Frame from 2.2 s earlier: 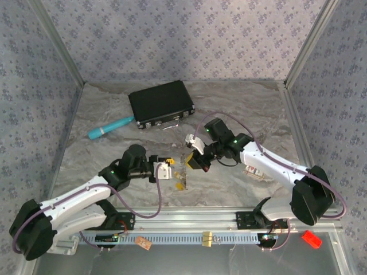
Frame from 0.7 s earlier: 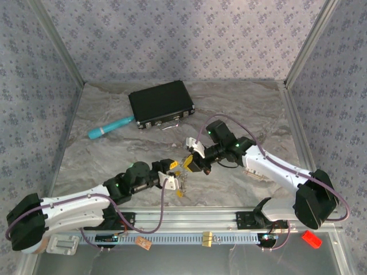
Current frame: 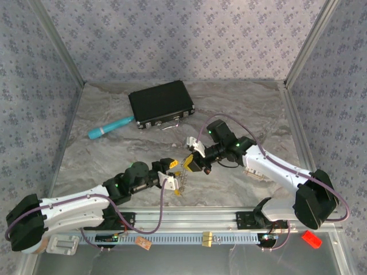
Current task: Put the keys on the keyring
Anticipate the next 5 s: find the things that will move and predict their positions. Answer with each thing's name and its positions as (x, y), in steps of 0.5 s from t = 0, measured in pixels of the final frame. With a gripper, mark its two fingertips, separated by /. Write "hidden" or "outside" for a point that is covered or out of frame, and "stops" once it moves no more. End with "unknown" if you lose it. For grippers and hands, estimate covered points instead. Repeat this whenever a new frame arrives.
large metal keyring disc: (183, 175) (183, 175) (183, 173) (183, 173) (183, 174) (183, 174) (177, 173) (168, 171) (167, 171) (176, 173) (181, 175)
key with yellow tag: (178, 192) (179, 194) (182, 193) (183, 193) (182, 194) (182, 194) (175, 193) (163, 190) (156, 187) (159, 183) (161, 181)
key with yellow labelled tag: (178, 174) (178, 174) (178, 176) (178, 176) (178, 176) (179, 175) (174, 175) (167, 178) (162, 177) (162, 173) (162, 170)
black-headed key: (185, 167) (185, 167) (185, 165) (185, 165) (184, 165) (184, 166) (179, 163) (171, 160) (169, 162) (176, 174) (181, 180)
robot's left gripper: (178, 163)/(180, 172) (179, 164)/(180, 171) (179, 165)/(180, 174) (179, 166)/(180, 175) (180, 166)/(181, 174) (180, 165)/(181, 171) (179, 162)/(180, 169) (150, 143)/(159, 149) (131, 137)/(143, 137) (131, 136)/(145, 135) (128, 128)/(144, 126)
robot's right gripper: (185, 167)/(185, 167) (185, 167)/(185, 167) (185, 166)/(185, 165) (184, 166)/(184, 166) (184, 166)/(184, 166) (183, 167)/(183, 166) (184, 166)/(184, 165) (179, 165)/(179, 165) (174, 157)/(174, 157) (194, 172)/(195, 172) (196, 170)/(198, 165)

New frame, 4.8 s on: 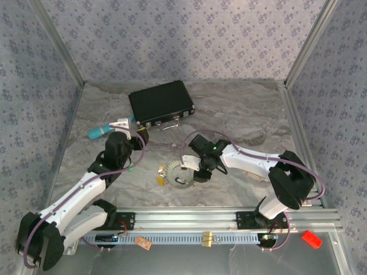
large metal keyring disc: (181, 175) (181, 175) (181, 175) (181, 175) (181, 175) (181, 175) (181, 173) (180, 168) (179, 163) (178, 162) (177, 165)
key with yellow tag: (161, 181) (161, 181) (161, 181) (161, 181) (161, 181) (161, 181) (163, 181) (170, 180) (177, 179) (182, 179) (184, 180)
key with yellow labelled tag: (162, 170) (162, 170) (162, 170) (162, 170) (162, 170) (162, 170) (163, 171) (168, 175) (172, 179) (176, 183) (178, 185)
black-headed key: (181, 180) (181, 180) (181, 180) (181, 180) (181, 180) (181, 180) (180, 178) (179, 171) (178, 164) stops
robot's left gripper: (128, 130)/(143, 129) (131, 132)/(146, 129) (132, 135)/(147, 132) (131, 135)/(146, 132) (131, 135)/(146, 132) (131, 135)/(146, 131) (130, 135)/(146, 131) (127, 129)/(142, 128) (150, 134)/(157, 142) (170, 154)/(171, 160) (174, 159)/(175, 163)
robot's right gripper: (197, 179)/(198, 173) (191, 156)/(195, 152) (184, 158)/(189, 156) (186, 161)/(191, 159) (185, 160)/(190, 158) (188, 162)/(190, 161) (190, 161)/(190, 161) (188, 155)/(188, 155) (183, 154)/(183, 154) (181, 158)/(181, 157) (178, 161)/(178, 161)

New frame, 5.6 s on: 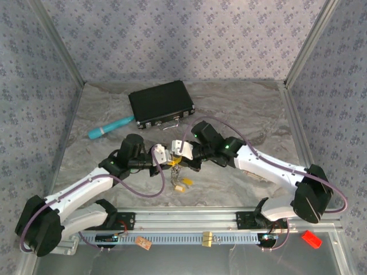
key with yellow tag: (187, 182) (181, 174) (185, 173) (185, 174) (185, 175) stops
key with yellow labelled tag: (180, 188) (187, 191) (189, 185) (188, 186) (188, 186) stops
robot's right gripper: (176, 161)/(176, 161) (186, 166)/(188, 158) (183, 166)/(184, 160) (180, 163)/(180, 160) (179, 163)/(179, 163) (180, 165)/(180, 165) (180, 166)/(180, 160) (182, 167)/(183, 161) (180, 164)/(180, 164) stops

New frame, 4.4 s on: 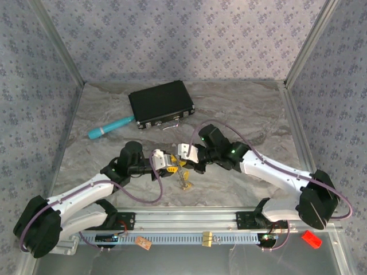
large metal keyring disc: (181, 171) (179, 171) (178, 172) (178, 174) (178, 174) (177, 174) (178, 173) (178, 172) (171, 167) (142, 156) (117, 147)
key with yellow tag: (186, 176) (185, 177) (186, 178) (185, 179) (185, 179) (186, 178) (186, 178) (187, 177) (182, 176) (152, 168) (126, 162)
key with yellow labelled tag: (188, 186) (186, 187) (184, 187) (184, 189) (183, 189) (184, 189) (185, 188) (187, 187) (183, 183) (156, 170) (132, 159)
robot's left gripper: (176, 161)/(178, 168) (176, 163)/(177, 167) (177, 165)/(177, 165) (176, 167)/(176, 167) (176, 167)/(176, 167) (176, 167)/(176, 167) (176, 164)/(177, 167) (177, 165)/(177, 165) (171, 159)/(171, 159) (137, 137)/(137, 137) (103, 138)/(103, 138)
robot's right gripper: (180, 163)/(180, 163) (179, 165)/(179, 165) (187, 166)/(188, 160) (182, 171)/(182, 165) (180, 169)/(180, 165) (180, 166)/(180, 166) (179, 167)/(179, 167) (180, 167)/(180, 161) (198, 136)/(203, 132) (179, 137)/(183, 135) (153, 143)/(158, 140)

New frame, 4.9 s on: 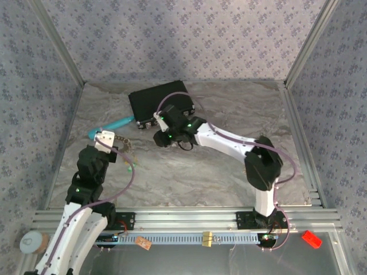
large metal keyring disc: (119, 147) (109, 148) (99, 148) (99, 148) (99, 148) (103, 149) (122, 150) (151, 157) (170, 169) stops
key with yellow tag: (128, 162) (118, 163) (107, 164) (107, 164) (107, 164) (110, 163) (126, 161) (153, 167) (171, 181) stops
key with yellow labelled tag: (134, 160) (125, 156) (116, 152) (116, 152) (116, 152) (119, 155) (134, 160) (159, 169) (173, 186) stops
key with green tag: (132, 167) (132, 167) (132, 167) (132, 167) (131, 168) (136, 167) (159, 173) (187, 179) (195, 180) stops
robot's left gripper: (108, 136)/(108, 136) (92, 141)/(92, 141) (92, 141)/(92, 141) (93, 141)/(93, 141) (93, 141)/(93, 141) (94, 141)/(94, 141) (115, 140)/(115, 140) (151, 149)/(151, 149) (169, 160)/(169, 160) (172, 159)/(172, 159) (172, 160)/(172, 160)
robot's right gripper: (157, 140)/(162, 137) (135, 153)/(142, 150) (130, 159)/(139, 155) (129, 163)/(137, 160) (133, 164)/(136, 162) (134, 163)/(134, 163) (163, 169)/(164, 169) (195, 175)/(195, 175) (197, 176)/(198, 176) stops

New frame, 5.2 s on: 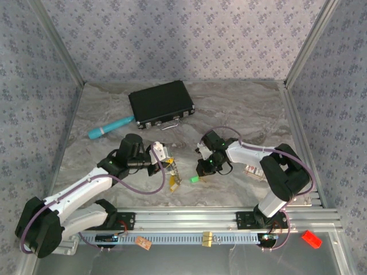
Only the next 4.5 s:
black-headed key: (170, 168) (170, 168) (170, 168) (170, 168) (170, 167) (178, 177) stops
key with green tag: (196, 179) (196, 179) (196, 179) (198, 174) (192, 164) (183, 166) stops
robot's right gripper: (199, 175)/(200, 175) (199, 175)/(200, 175) (199, 176)/(200, 175) (198, 169)/(198, 169) (191, 161)/(191, 161) (182, 164)/(182, 164) stops

